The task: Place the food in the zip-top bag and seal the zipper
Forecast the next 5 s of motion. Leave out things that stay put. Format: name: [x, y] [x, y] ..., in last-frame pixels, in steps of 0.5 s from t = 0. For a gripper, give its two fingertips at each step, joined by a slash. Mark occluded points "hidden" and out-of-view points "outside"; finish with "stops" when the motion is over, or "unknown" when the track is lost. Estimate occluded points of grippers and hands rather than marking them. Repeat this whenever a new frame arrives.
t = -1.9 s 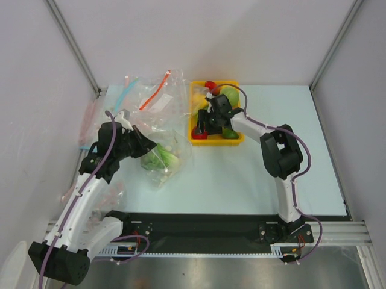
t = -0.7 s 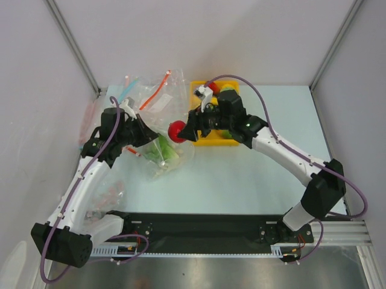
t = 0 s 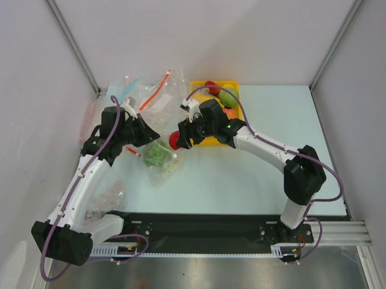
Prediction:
clear zip-top bag with white dots: [165, 157] [170, 152] [172, 152] [173, 152] [173, 155] [171, 159] [169, 158] [168, 156] [166, 155] [165, 155] [163, 156]
red round fruit: [178, 140] [180, 142] [179, 141] [177, 144] [166, 154] [168, 163] [172, 166] [171, 166] [169, 166] [167, 167] [165, 169]
green lettuce: [159, 155] [163, 148] [167, 149] [166, 150] [166, 151] [164, 153] stops
robot's left gripper: [159, 135]/[159, 135] [162, 131]/[162, 131] [169, 130]/[169, 130] [169, 132]/[169, 132] [166, 137]/[166, 137] [164, 143]/[164, 143] [158, 146]/[166, 142] [150, 158]/[163, 153] [154, 160]/[155, 160] [151, 158]/[151, 158] [153, 162]/[153, 162]
robot's right gripper: [177, 144]/[186, 137] [180, 147]/[188, 138] [178, 146]/[186, 137] [177, 143]/[186, 135] [168, 159]/[175, 149] [157, 168]/[163, 159] [162, 162]/[171, 152] [170, 157]/[178, 152] [170, 154]/[175, 150] [171, 163]/[175, 160] [169, 160]/[172, 158]

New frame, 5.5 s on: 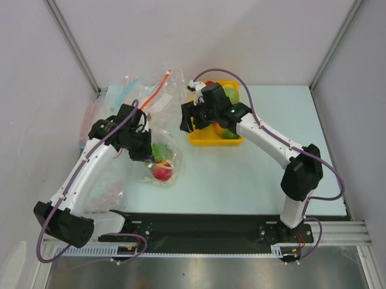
clear zip-top bag with white dots: [162, 158] [162, 157] [163, 157] [164, 157] [168, 155] [172, 154] stops
red round fruit: [162, 171] [163, 170] [163, 169] [165, 168] [170, 167] [175, 167] stops
green apple: hidden hidden hidden hidden hidden [204, 120] [205, 120] [206, 120] [206, 120] [194, 118] [181, 135]
green lettuce: [161, 155] [162, 154] [162, 154] [163, 153] [166, 152] stops
robot's left gripper: [154, 161]/[154, 161] [155, 159]/[155, 159] [155, 156]/[155, 156] [156, 157]/[156, 157] [157, 155]/[157, 155] [158, 158]/[158, 158] [159, 158]/[159, 158] [162, 159]/[162, 159] stops
robot's right gripper: [181, 128]/[193, 123] [175, 133]/[187, 128] [171, 151]/[183, 146] [176, 148]/[179, 147] [197, 124]/[197, 124] [206, 116]/[217, 115] [203, 112]/[222, 114] [201, 118]/[217, 119] [201, 118]/[213, 118] [190, 116]/[204, 113] [174, 138]/[186, 131]

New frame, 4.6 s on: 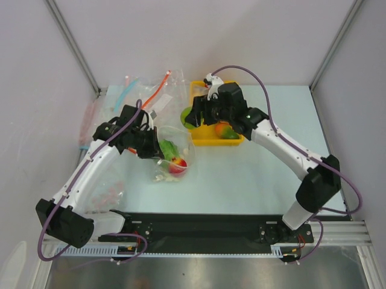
clear zip-top bag with white dots: [174, 154] [173, 155] [171, 158] [172, 160] [173, 160] [193, 153] [205, 158] [213, 162] [210, 171] [209, 177] [209, 177]
red round fruit: [178, 166] [177, 167] [176, 169] [176, 169] [178, 169] [195, 164] [207, 170] [215, 174] [212, 183] [210, 188] [210, 188]
green apple: [191, 117] [181, 139] [182, 152] [178, 150] [180, 149] [200, 144] [203, 152] [203, 158] [197, 170] [194, 177] [194, 179]
green lettuce: [169, 152] [168, 153] [165, 155] [164, 156] [166, 156] [187, 149] [203, 154] [214, 156] [217, 163] [218, 167] [217, 169]
robot's left gripper: [164, 157]/[164, 157] [162, 159]/[162, 159] [160, 163]/[160, 163] [159, 164]/[159, 164] [160, 165]/[160, 165] [169, 159]/[169, 159] [163, 152]/[180, 154] [157, 149]/[173, 153] [160, 151]/[175, 156] [169, 166]/[182, 170] [175, 175]/[186, 179]
robot's right gripper: [187, 119]/[200, 115] [172, 144]/[184, 136] [178, 142]/[195, 135] [190, 138]/[201, 135] [195, 142]/[195, 142] [213, 138]/[213, 138] [224, 144]/[224, 144] [223, 134]/[236, 134] [204, 132]/[217, 126] [197, 158]/[211, 148] [199, 164]/[213, 154]

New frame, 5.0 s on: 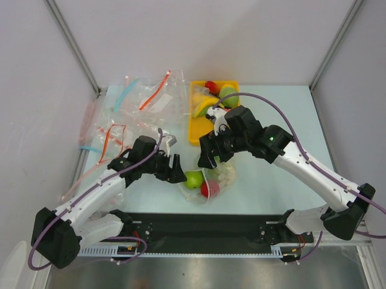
clear zip-top bag with white dots: [209, 177] [211, 169] [212, 164] [211, 163] [211, 161] [209, 159] [210, 160] stops
red round fruit: [210, 188] [208, 183] [215, 177] [216, 176] [215, 174] [212, 168] [207, 164] [204, 163] stops
green apple: [194, 179] [198, 166] [205, 163] [205, 161] [204, 159] [206, 154] [212, 153] [217, 151] [220, 152] [221, 153] [222, 155]
green lettuce: [217, 169] [217, 166] [206, 155] [204, 157] [204, 156] [205, 153] [209, 152] [210, 151] stops
robot's left gripper: [175, 175]/[186, 179] [187, 155]/[187, 155] [200, 143]/[200, 143] [202, 141]/[202, 141] [204, 139]/[204, 139] [186, 132]/[198, 131] [176, 149]/[186, 152] [179, 145]/[186, 150] [183, 143]/[190, 151] [189, 144]/[193, 153] [194, 147]/[194, 147]
robot's right gripper: [199, 164]/[212, 154] [201, 159]/[213, 151] [201, 162]/[210, 155] [200, 176]/[207, 166] [207, 177]/[208, 175] [201, 172]/[201, 172] [194, 159]/[194, 159] [193, 151]/[193, 151] [193, 152]/[193, 152] [195, 154]/[195, 154] [196, 154]/[197, 153]

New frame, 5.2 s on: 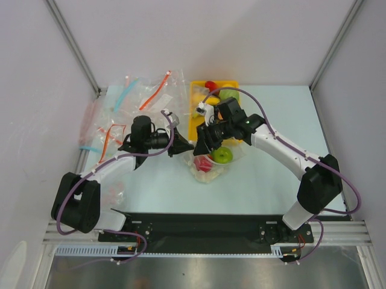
clear zip-top bag with white dots: [212, 161] [212, 160] [212, 160] [212, 161] [212, 161] [212, 164] [211, 168] [208, 167] [203, 165] [201, 159] [203, 157]
red round fruit: [203, 163] [204, 163] [204, 164] [203, 164] [203, 164] [204, 164] [205, 163] [202, 160] [196, 157] [195, 150] [199, 148]
green apple: [222, 156] [223, 155] [222, 156] [222, 157] [222, 157] [223, 161] [224, 169] [220, 169] [215, 166] [213, 158] [216, 158]
green lettuce: [212, 151] [210, 151] [211, 151] [211, 151] [211, 151] [211, 154] [212, 159] [211, 159] [208, 157] [205, 153] [202, 151]
robot's left gripper: [194, 147]/[194, 147] [193, 148]/[193, 148] [193, 149]/[193, 149] [193, 151]/[193, 151] [193, 151]/[193, 151] [191, 149]/[191, 149] [188, 148]/[188, 148] [183, 145]/[183, 145] [176, 141]/[176, 141] [176, 141]/[176, 141] [165, 116]/[178, 121]
robot's right gripper: [194, 153]/[199, 149] [193, 143]/[197, 137] [190, 144]/[194, 135] [189, 149]/[191, 141] [190, 147]/[191, 146] [196, 149]/[197, 148] [212, 157]/[212, 155] [222, 163]/[223, 162] [229, 168]/[230, 166] [234, 168]/[235, 167] [225, 140]/[241, 129]

